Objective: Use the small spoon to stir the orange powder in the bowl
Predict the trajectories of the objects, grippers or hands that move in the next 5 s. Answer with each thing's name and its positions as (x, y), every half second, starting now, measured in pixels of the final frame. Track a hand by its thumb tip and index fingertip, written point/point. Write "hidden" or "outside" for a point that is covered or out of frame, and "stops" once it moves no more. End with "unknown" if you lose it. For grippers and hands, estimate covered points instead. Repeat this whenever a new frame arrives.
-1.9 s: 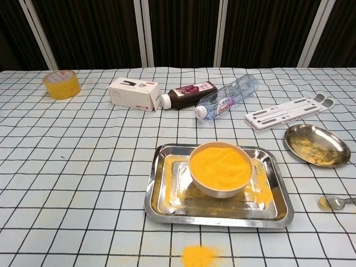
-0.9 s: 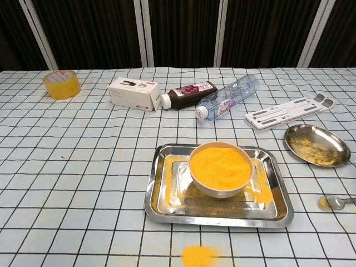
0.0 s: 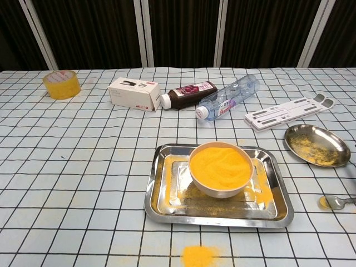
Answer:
small metal spoon: (342, 202) (342, 202) (342, 202) (342, 203) (342, 203) (341, 200) (334, 172) (310, 145) (275, 152) (253, 157) (250, 157)
five-fingered robot hand: outside outside outside outside outside outside outside (332, 147)/(327, 142) (295, 153)/(290, 148) (273, 156)/(268, 149) (275, 160)/(263, 142)

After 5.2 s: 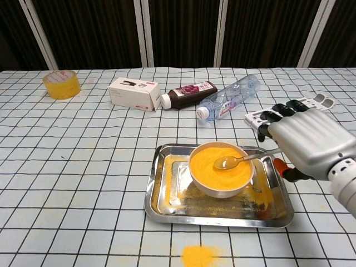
small metal spoon: (249, 157) (249, 158) (248, 159) (248, 159) (248, 159) (248, 159) (248, 160) (249, 161) (249, 164) (248, 165) (247, 160)
five-fingered robot hand: (276, 161)/(261, 140) (282, 173)/(266, 152) (278, 174)/(261, 152) (268, 164)/(252, 143) (264, 167)/(252, 151) (265, 166)/(257, 156) (265, 167)/(257, 158) (264, 166)/(258, 160) (263, 164)/(260, 161) (263, 162)/(259, 160) (262, 156)/(258, 156)

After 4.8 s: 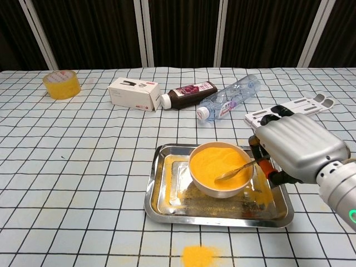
small metal spoon: (248, 165) (245, 151) (245, 150) (246, 152) (255, 149) (255, 152) (232, 146) (239, 149) (248, 157) (236, 147) (232, 138)
five-fingered robot hand: (261, 161)/(258, 159) (262, 146)/(258, 151) (262, 145)/(258, 150) (261, 141)/(256, 145) (269, 136)/(264, 140) (268, 140)/(263, 144) (244, 133)/(239, 137) (251, 137)/(246, 141) (259, 146)/(254, 150) (248, 135)/(243, 139) (244, 125)/(239, 129)

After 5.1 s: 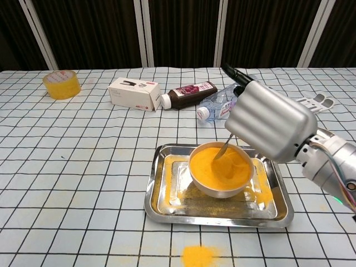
small metal spoon: (231, 136) (235, 146) (244, 147) (235, 141) (228, 148) (234, 147) (242, 151) (246, 155) (238, 148) (243, 135) (241, 136)
five-fingered robot hand: (243, 123)/(238, 128) (246, 134)/(241, 139) (255, 135)/(250, 139) (246, 128)/(241, 132) (239, 136)/(233, 140) (246, 135)/(241, 139) (255, 138)/(250, 142) (258, 142)/(253, 147) (249, 136)/(244, 140) (255, 123)/(250, 128) (251, 124)/(246, 128)

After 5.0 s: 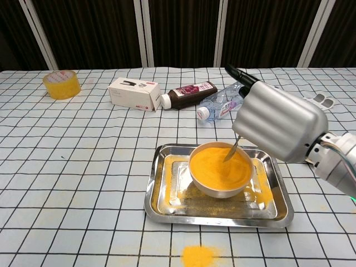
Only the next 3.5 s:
small metal spoon: (240, 136) (267, 121) (323, 95) (349, 126) (342, 140) (336, 141) (340, 144) (339, 149)
five-fingered robot hand: (251, 124)/(246, 129) (283, 109)/(277, 112) (345, 89)/(340, 89) outside outside (355, 141)/(350, 138) outside outside

